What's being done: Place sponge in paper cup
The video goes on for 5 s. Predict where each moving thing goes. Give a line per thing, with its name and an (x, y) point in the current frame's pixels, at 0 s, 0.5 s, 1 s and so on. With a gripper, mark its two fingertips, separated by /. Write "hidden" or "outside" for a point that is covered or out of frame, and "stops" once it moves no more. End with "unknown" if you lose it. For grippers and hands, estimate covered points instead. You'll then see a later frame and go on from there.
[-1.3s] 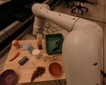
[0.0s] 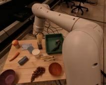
robot's right gripper: (39, 44)/(34, 35) (39, 43)/(33, 35) (32, 44)/(25, 37) (32, 45)/(24, 37) (29, 46)/(21, 39) (22, 55)/(12, 48) (21, 60)/(11, 54) (22, 63)/(14, 58) (24, 65)/(17, 59) (26, 66)/(18, 59) (25, 67)/(17, 61)

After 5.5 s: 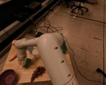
robot's right gripper: (22, 67)/(19, 64) (21, 66)/(20, 65) (25, 64)/(19, 62) (25, 64)/(19, 62) (25, 64)/(20, 63) (26, 65)/(20, 64) (28, 66)/(19, 63) (29, 66)/(19, 62) (29, 66)/(18, 62) (29, 66)/(19, 63) (27, 66)/(21, 64)

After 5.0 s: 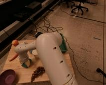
blue-green sponge: (26, 63) (26, 60) (30, 59) (33, 56) (35, 55) (37, 54) (37, 52) (36, 51) (34, 50) stops
robot's right gripper: (27, 66)/(21, 64) (24, 63)/(23, 62) (29, 61)/(28, 61) (30, 58)/(29, 58) (33, 56)/(32, 56) (35, 56)/(34, 55) (36, 53)/(35, 53) (34, 52)/(33, 52) (33, 52)/(33, 52) (33, 52)/(33, 52) (35, 52)/(31, 51)

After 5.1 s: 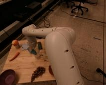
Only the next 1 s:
robot's right gripper: (35, 52)/(31, 51) (37, 53)/(27, 49) (37, 53)/(27, 50)

